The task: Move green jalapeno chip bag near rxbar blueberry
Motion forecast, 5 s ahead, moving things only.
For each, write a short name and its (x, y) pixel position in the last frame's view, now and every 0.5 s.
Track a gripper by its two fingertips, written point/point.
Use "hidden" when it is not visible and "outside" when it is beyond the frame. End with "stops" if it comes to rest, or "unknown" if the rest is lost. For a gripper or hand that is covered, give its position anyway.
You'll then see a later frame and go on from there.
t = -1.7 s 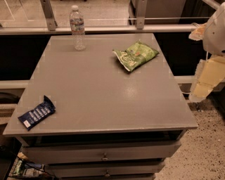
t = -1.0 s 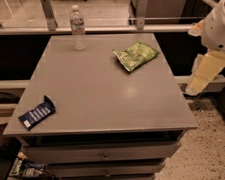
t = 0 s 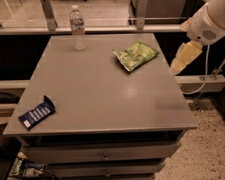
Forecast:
white robot gripper with yellow fingers: (173, 73)/(172, 67) (171, 73)/(170, 67) (167, 68)/(167, 62) (162, 61)/(162, 55) (153, 59)/(154, 52) (146, 61)/(146, 53) (143, 66)/(142, 55) (141, 65)/(141, 57) stops

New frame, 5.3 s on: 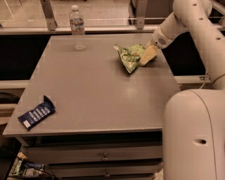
green jalapeno chip bag: (134, 57) (134, 57) (134, 57) (134, 57) (134, 57) (134, 57) (134, 57) (134, 57) (134, 57) (134, 57) (139, 51)
white robot gripper with yellow fingers: (141, 64)/(140, 57) (141, 64)/(140, 57) (141, 64)/(140, 57) (141, 64)/(140, 57) (141, 64)/(140, 57) (141, 64)/(140, 57) (141, 64)/(140, 57) (141, 64)/(140, 57) (141, 64)/(140, 57) (141, 64)/(140, 57) (144, 58)/(143, 51)

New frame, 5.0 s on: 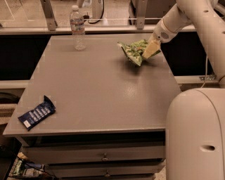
green jalapeno chip bag: (139, 51) (140, 42) (139, 39) (134, 39) (123, 43) (108, 60) (94, 76) (90, 80) (81, 91) (74, 96) (72, 97)
white robot gripper with yellow fingers: (144, 58)/(143, 51) (145, 48)/(144, 40) (145, 45)/(143, 37) (142, 45)/(140, 36) (134, 49)/(130, 38) (120, 65)/(114, 53) (107, 79)/(98, 66) (104, 83)/(95, 69) (95, 92)/(85, 78) (88, 95)/(76, 82) (86, 96)/(74, 83)

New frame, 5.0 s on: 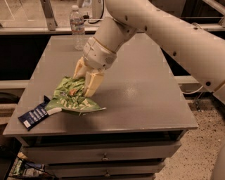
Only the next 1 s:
green jalapeno chip bag: (72, 97) (71, 101) (70, 106)
white robot gripper with yellow fingers: (86, 96)/(74, 83) (86, 99)/(70, 77) (87, 101)/(66, 71)

